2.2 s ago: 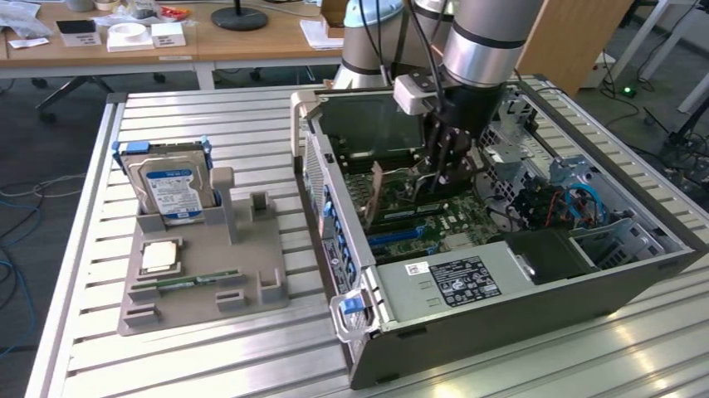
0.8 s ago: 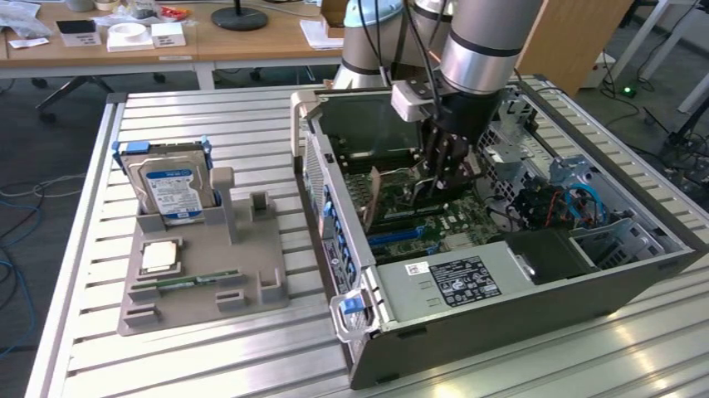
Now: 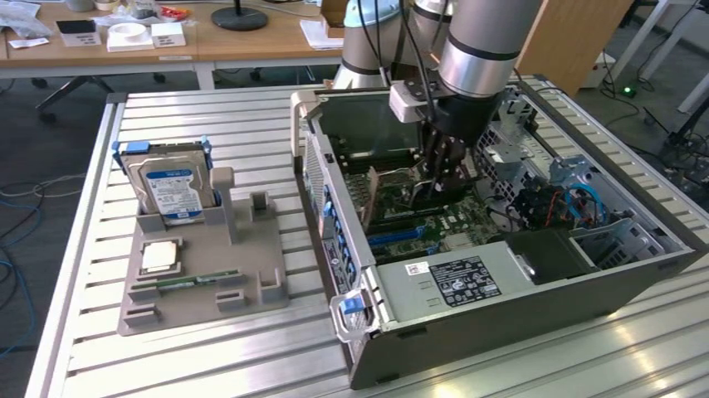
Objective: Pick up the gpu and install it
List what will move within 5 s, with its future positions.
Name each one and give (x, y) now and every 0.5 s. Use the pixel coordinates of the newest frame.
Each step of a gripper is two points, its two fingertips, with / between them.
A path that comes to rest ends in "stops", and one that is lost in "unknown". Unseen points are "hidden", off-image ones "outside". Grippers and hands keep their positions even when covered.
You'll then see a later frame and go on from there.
graphics card with metal bracket: (417, 196) (415, 198) (412, 200) (410, 202) (409, 204) (408, 204) (407, 205) (406, 206) (406, 208) stops
gripper: (428, 188)/(432, 197) (428, 189)/(432, 198) (427, 192)/(431, 200) (421, 196)/(426, 204) (419, 198)/(424, 206) (420, 199)/(424, 208) (419, 200)/(423, 208) (418, 200)/(422, 209) (417, 203)/(421, 211) stops

